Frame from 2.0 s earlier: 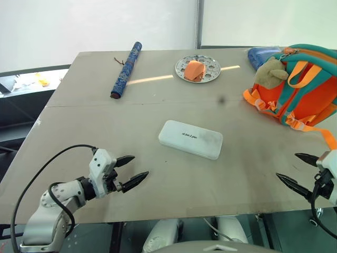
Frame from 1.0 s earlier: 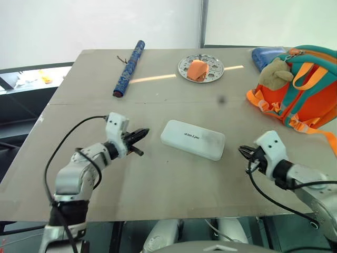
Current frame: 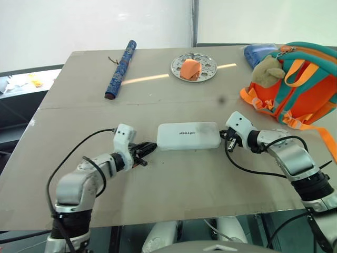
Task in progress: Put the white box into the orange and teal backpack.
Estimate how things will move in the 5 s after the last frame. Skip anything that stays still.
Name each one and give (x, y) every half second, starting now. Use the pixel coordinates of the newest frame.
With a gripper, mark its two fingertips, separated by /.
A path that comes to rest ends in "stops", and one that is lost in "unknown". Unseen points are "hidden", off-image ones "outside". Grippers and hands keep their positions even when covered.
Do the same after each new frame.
white box: (189, 135) (189, 135) (177, 132) (182, 131) (185, 122) (175, 109) (154, 91) (133, 73) (125, 79) (134, 86) (152, 86)
orange and teal backpack: (298, 86) (298, 86) (298, 86) (298, 86) (298, 86) (278, 88) (245, 92) (212, 95) (213, 94) (216, 95) (222, 97)
beige plush keychain: (271, 73) (271, 73) (271, 73) (271, 73) (271, 73) (252, 81) (221, 96) (190, 110) (194, 108) (198, 109) (197, 111)
left gripper: (155, 143)/(157, 145) (161, 137)/(166, 133) (170, 134)/(174, 129) (171, 135)/(176, 131) (175, 128)/(180, 124) (166, 116)/(171, 111) (147, 100)/(150, 96) (128, 85)/(130, 80) (119, 91)/(121, 87) (127, 96)/(129, 95) (142, 91)/(145, 96)
right gripper: (220, 132)/(219, 134) (220, 132)/(219, 134) (209, 132)/(208, 134) (247, 115)/(236, 124) (288, 103)/(281, 108) (272, 90)/(268, 93) (241, 92)/(237, 96) (210, 95)/(206, 99) (213, 93)/(210, 96) (214, 95)/(212, 98) (216, 104)/(213, 107)

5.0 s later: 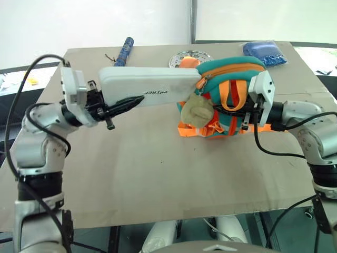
white box: (152, 86) (153, 70) (161, 87) (184, 92) hidden hidden hidden hidden hidden hidden hidden
orange and teal backpack: (222, 97) (227, 98) (230, 100) (224, 106) (223, 107) (217, 105) (216, 105) (214, 103) (213, 97) (219, 100) (221, 103)
beige plush keychain: (197, 111) (198, 106) (202, 114) (195, 119) (181, 116) (169, 91) (173, 87) (148, 89) (143, 119) (156, 122) (166, 131)
left gripper: (142, 91)/(145, 96) (143, 72)/(145, 81) (154, 89)/(155, 98) (188, 95)/(190, 104) (203, 94)/(205, 103) (162, 94)/(169, 104) (177, 93)/(185, 96) (154, 89)/(156, 87) (148, 119)/(150, 118) (162, 128)/(168, 127) (151, 135)/(167, 147)
right gripper: (216, 104)/(213, 107) (219, 109)/(216, 112) (224, 109)/(221, 112) (219, 112)/(216, 115) (212, 112)/(209, 115) (212, 109)/(209, 112) (211, 108)/(208, 111) (213, 105)/(210, 108) (222, 94)/(219, 96) (224, 104)/(221, 106) (259, 130)/(243, 148)

